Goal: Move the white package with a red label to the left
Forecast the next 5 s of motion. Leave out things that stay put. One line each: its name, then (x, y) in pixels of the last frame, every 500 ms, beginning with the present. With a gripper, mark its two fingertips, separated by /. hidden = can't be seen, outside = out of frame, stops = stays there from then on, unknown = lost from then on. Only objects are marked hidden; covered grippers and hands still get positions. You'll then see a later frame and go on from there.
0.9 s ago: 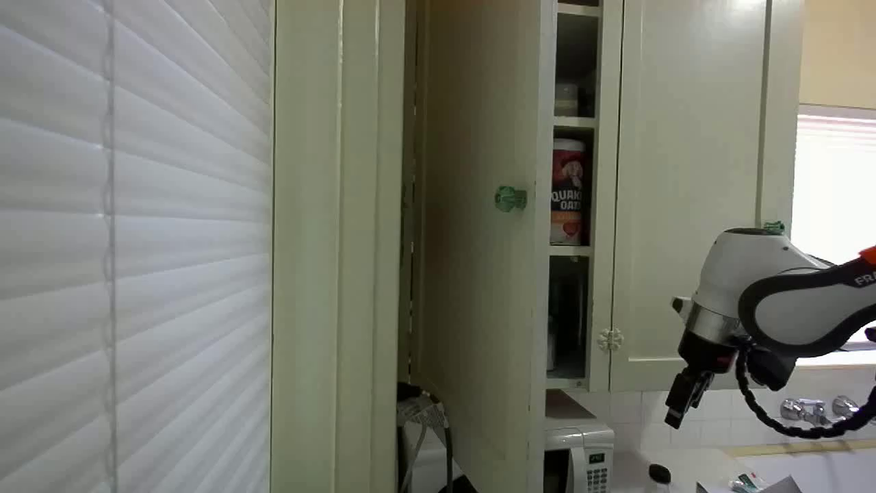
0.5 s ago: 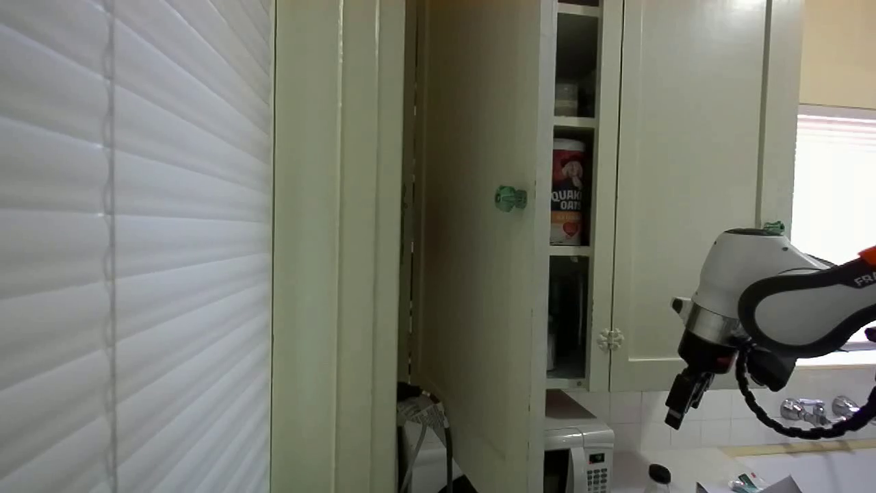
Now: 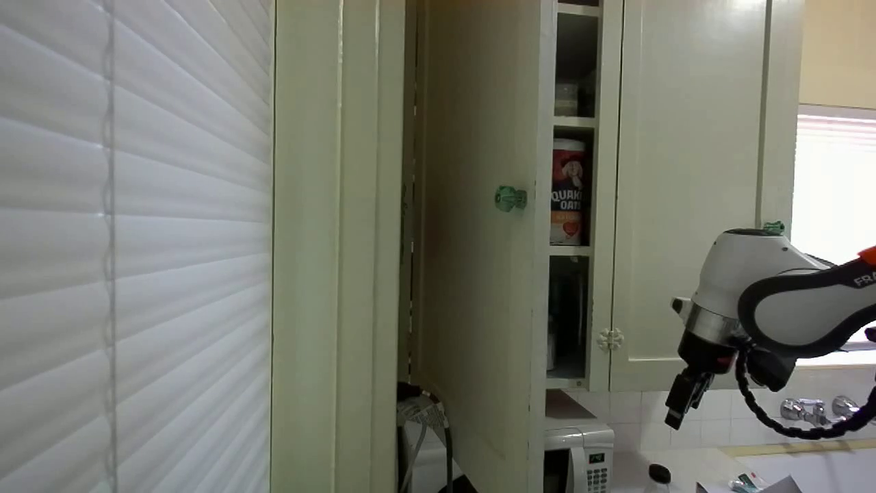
gripper: (689, 405)/(672, 425) (712, 410)/(685, 422) (746, 428)/(706, 430) (757, 455)/(712, 451) (762, 480)/(715, 473) (762, 484)/(715, 475) outside/(722, 491) outside outside stops

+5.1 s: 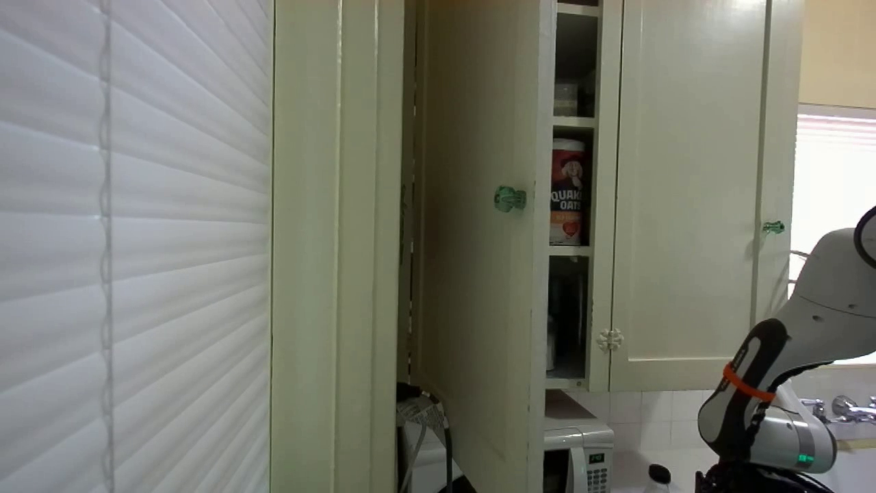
white package with red label: hidden hidden hidden hidden hidden hidden hidden hidden (721, 478) (699, 481) hidden
gripper: outside outside outside outside outside outside outside (750, 487)/(748, 487) (719, 464)/(717, 464) (692, 485)/(690, 485) outside

